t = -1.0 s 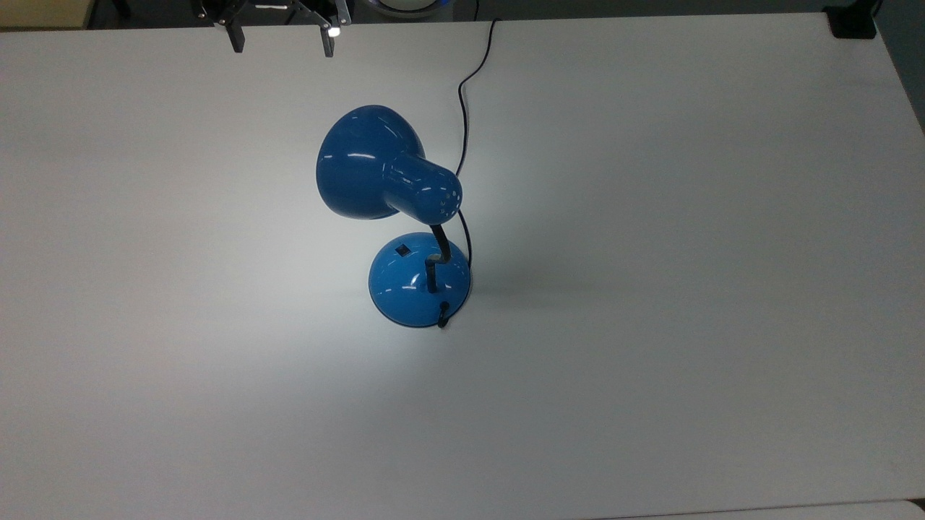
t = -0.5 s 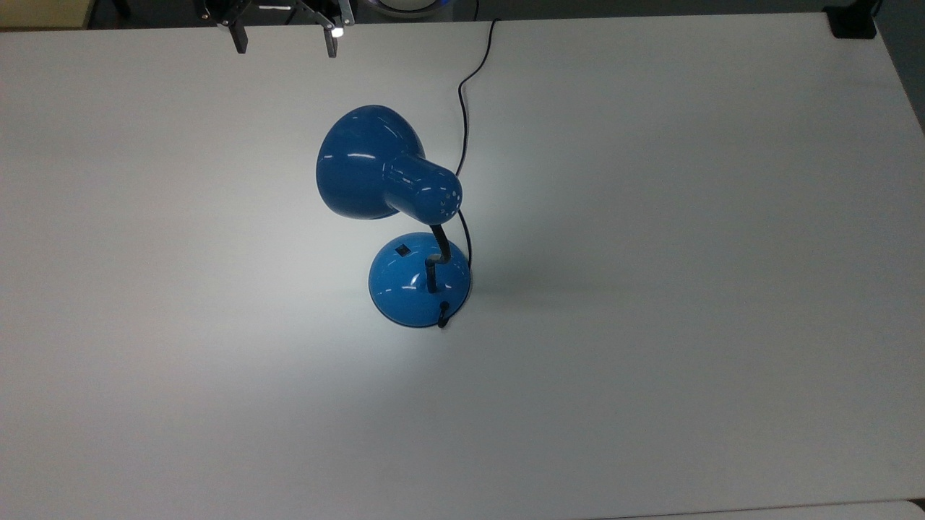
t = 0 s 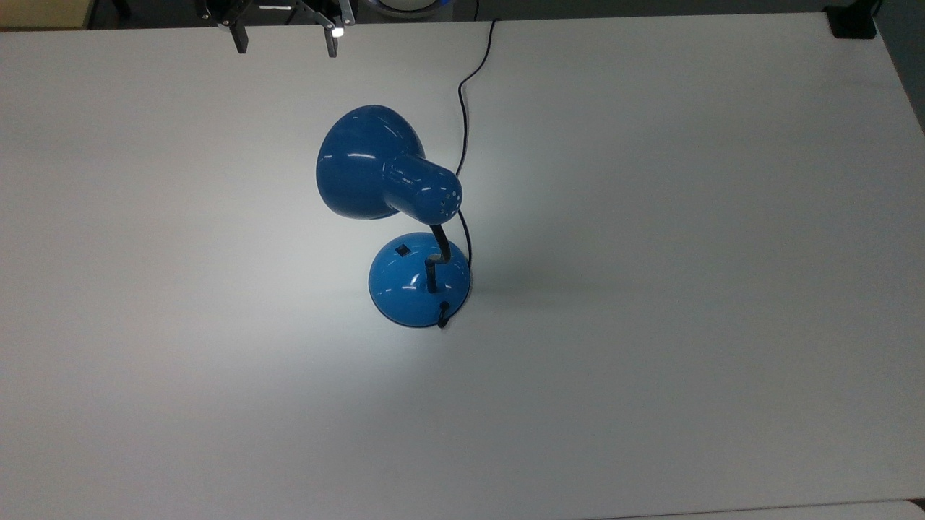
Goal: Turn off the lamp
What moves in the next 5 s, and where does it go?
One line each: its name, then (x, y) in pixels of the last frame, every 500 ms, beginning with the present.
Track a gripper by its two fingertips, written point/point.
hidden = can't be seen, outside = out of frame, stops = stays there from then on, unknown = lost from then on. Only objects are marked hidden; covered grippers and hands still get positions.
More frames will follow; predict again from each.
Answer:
gripper: (249, 51)/(330, 52) (261, 73)/(338, 63) (288, 109)/(354, 97) (367, 169)/(377, 169) (402, 220)/(402, 221) (408, 245)/(409, 245) (409, 251)/(409, 251) (408, 251)/(409, 251) (405, 234)/(405, 234) (360, 142)/(386, 142) (294, 83)/(369, 80)

